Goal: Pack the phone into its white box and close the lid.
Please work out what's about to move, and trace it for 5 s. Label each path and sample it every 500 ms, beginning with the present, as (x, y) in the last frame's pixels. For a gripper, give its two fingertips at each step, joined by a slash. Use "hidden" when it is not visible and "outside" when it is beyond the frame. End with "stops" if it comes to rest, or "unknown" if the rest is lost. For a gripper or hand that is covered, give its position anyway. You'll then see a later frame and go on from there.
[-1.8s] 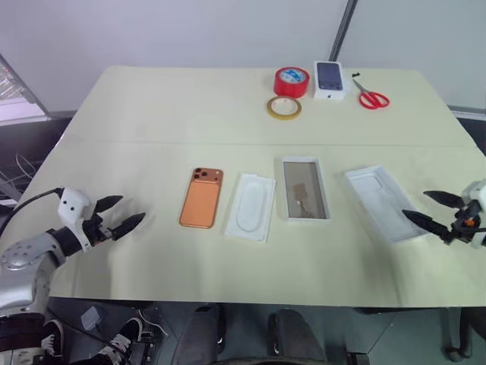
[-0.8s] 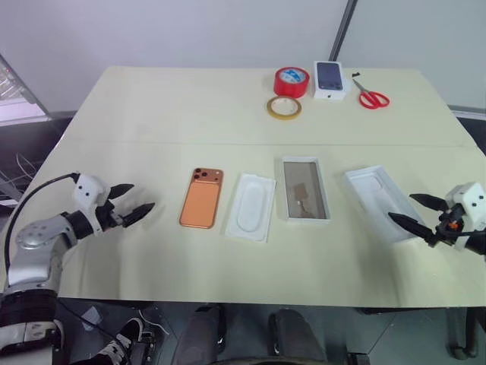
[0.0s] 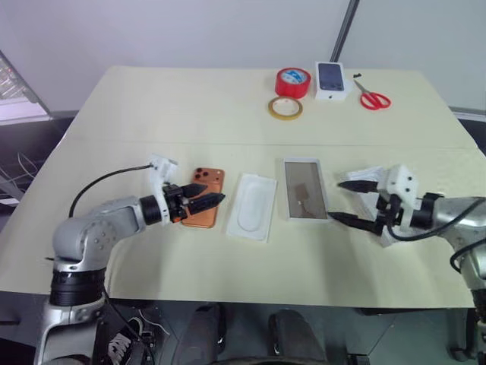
white insert tray: (252, 207) (254, 207) (259, 210) (258, 202) (254, 182) (260, 174) (273, 180) (277, 188) (280, 193) stops
white box base: (306, 189) (308, 190) (310, 191) (311, 191) (303, 192) (289, 195) (280, 198) stops
left gripper: (226, 195)/(208, 186) (250, 205)/(241, 202) (255, 210)/(251, 211) (246, 203)/(244, 204) (242, 187)/(241, 187) (247, 179)/(246, 180) (259, 182)/(256, 183) (262, 177)/(248, 176) (250, 177)/(229, 169) (233, 176)/(212, 167) (216, 174)/(195, 164)
right gripper: (327, 213)/(337, 184) (317, 218)/(325, 188) (312, 219)/(320, 189) (307, 228)/(314, 198) (296, 231)/(300, 213) (293, 229)/(297, 215) (311, 223)/(317, 199) (299, 191)/(302, 181) (279, 178)/(281, 176) (274, 185)/(276, 183) (270, 192)/(271, 190)

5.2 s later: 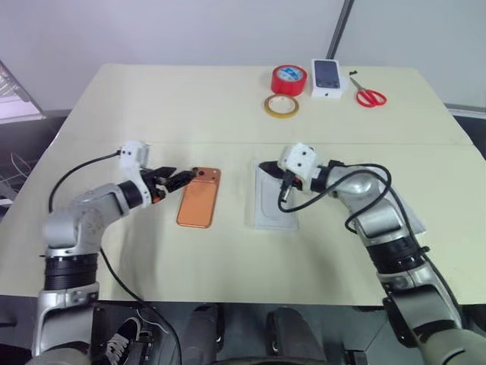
orange phone: (199, 197) (200, 196) (204, 197) (205, 194) (205, 200) (206, 195) (210, 193) (211, 192) (226, 171) (237, 178) (248, 184)
white insert tray: (275, 195) (276, 195) (277, 196) (276, 196) (276, 196) (277, 196) (276, 195) (277, 195) (264, 188) (258, 189) (252, 189)
white box base: (275, 197) (276, 197) (277, 198) (276, 198) (276, 198) (277, 198) (276, 197) (277, 197) (264, 189) (258, 190) (252, 190)
left gripper: (197, 173)/(177, 169) (190, 186)/(185, 189) (210, 186)/(199, 190) (221, 186)/(211, 191) (214, 199)/(210, 201) (213, 193)/(210, 195) (218, 191)/(215, 193) (219, 190)/(216, 192) (233, 169)/(230, 171) (245, 173)/(242, 176) (257, 178)/(254, 181)
right gripper: (258, 166)/(260, 163) (231, 199)/(232, 196) (224, 197)/(226, 194) (223, 197)/(225, 194) (223, 197)/(225, 194) (230, 184)/(233, 174) (270, 235)/(270, 224) (273, 233)/(273, 221) (257, 220)/(259, 215) (267, 216)/(270, 204) (276, 213)/(282, 192)

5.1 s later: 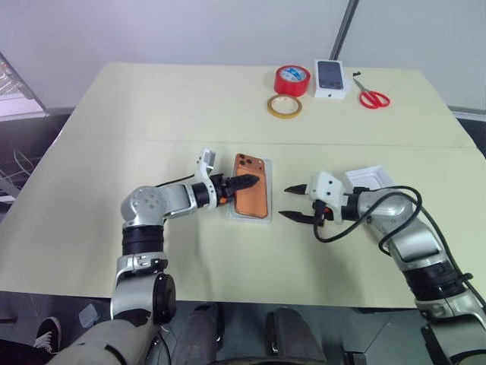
orange phone: (251, 186) (250, 187) (250, 189) (266, 191) (301, 199) (319, 205) (317, 204) (315, 203) (312, 202) stops
white insert tray: (251, 189) (250, 189) (250, 189) (266, 191) (301, 200) (319, 206) (317, 205) (315, 204) (312, 203) stops
white box base: (251, 190) (250, 190) (250, 190) (266, 192) (301, 200) (319, 207) (317, 205) (315, 204) (312, 204) stops
white box lid with phone picture: (386, 205) (386, 205) (386, 205) (392, 209) (398, 214) (395, 212) (393, 210) (390, 207) (380, 202) (361, 188) (306, 154)
left gripper: (260, 179)/(256, 182) (237, 178)/(232, 181) (210, 179)/(206, 182) (240, 189)/(238, 191) (279, 197)/(277, 199) (287, 202)/(284, 199) (259, 198)/(254, 184) (237, 209)/(232, 187) (238, 207)/(232, 186) (240, 203)/(233, 182) (244, 194)/(237, 175)
right gripper: (278, 212)/(284, 190) (277, 202)/(281, 188) (279, 189)/(281, 185) (288, 195)/(289, 192) (322, 202)/(322, 198) (346, 210)/(350, 204) (356, 214)/(369, 202) (359, 220)/(373, 212) (359, 214)/(368, 209) (349, 198)/(354, 197) (298, 159)/(302, 162)

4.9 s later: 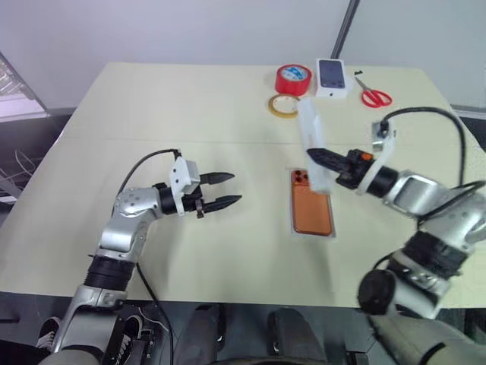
white box lid with phone picture: (314, 146) (270, 188) (278, 188) (288, 185) (320, 189) (325, 202) (345, 196) (343, 190) (342, 184) (344, 182) (370, 189)
left gripper: (242, 196)/(235, 176) (251, 183)/(245, 170) (269, 189)/(267, 187) (279, 184)/(277, 182) (299, 183)/(298, 181) (297, 184)/(295, 181) (294, 183)/(293, 181) (281, 179)/(280, 177) (269, 174)/(267, 173) (266, 173)/(264, 171) (264, 173)/(263, 171)
right gripper: (306, 151)/(310, 153) (266, 195)/(269, 196) (271, 188)/(274, 190) (279, 179)/(282, 182) (312, 177)/(315, 180) (330, 208)/(341, 201) (340, 224)/(357, 212) (344, 205)/(363, 196) (348, 186)/(369, 180) (333, 200)/(352, 189) (361, 208)/(380, 190)

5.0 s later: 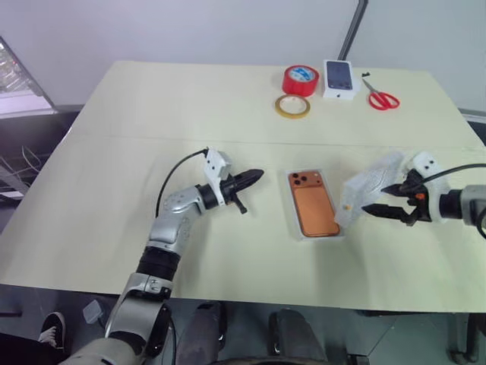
white box lid with phone picture: (370, 189) (344, 186) (343, 185) (350, 188) (366, 195) (371, 205) (374, 205) (377, 206) (376, 205) (359, 181) (311, 127)
left gripper: (264, 173)/(263, 171) (264, 173)/(262, 171) (256, 176)/(255, 174) (256, 187)/(254, 179) (260, 201)/(254, 179) (260, 210)/(253, 182) (260, 212)/(252, 184) (267, 220)/(259, 190) (271, 219)/(261, 189) (271, 216)/(260, 187) (264, 205)/(253, 180)
right gripper: (361, 208)/(380, 190) (355, 178)/(377, 169) (358, 188)/(361, 188) (356, 195)/(359, 197) (378, 196)/(381, 198) (372, 197)/(379, 196) (350, 189)/(368, 182) (349, 219)/(363, 212) (356, 221)/(362, 218) (347, 197)/(352, 197) (301, 145)/(305, 148)

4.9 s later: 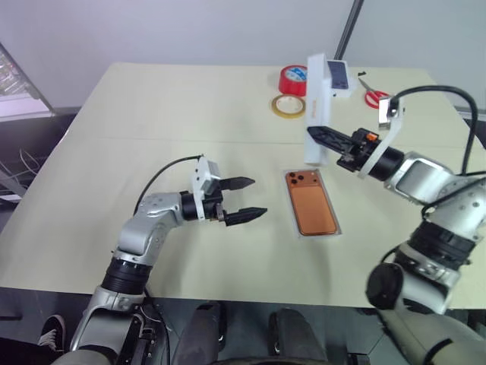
white box lid with phone picture: (318, 109) (282, 195) (275, 202) (286, 195) (306, 198) (308, 201) (312, 200) (316, 200) stops
left gripper: (268, 209)/(256, 181) (248, 189)/(240, 176) (262, 197)/(260, 195) (279, 199)/(278, 198) (305, 207)/(304, 205) (279, 208)/(277, 205) (285, 206)/(283, 205) (291, 205)/(289, 204) (296, 204)/(294, 203) (288, 191)/(286, 189) (304, 184)/(302, 182)
right gripper: (307, 129)/(311, 132) (278, 210)/(281, 212) (270, 211)/(273, 213) (279, 192)/(282, 195) (327, 182)/(331, 185) (337, 183)/(340, 182) (339, 188)/(341, 186) (340, 192)/(342, 190) (341, 197)/(343, 195) (343, 190)/(346, 188) (332, 199)/(334, 198)

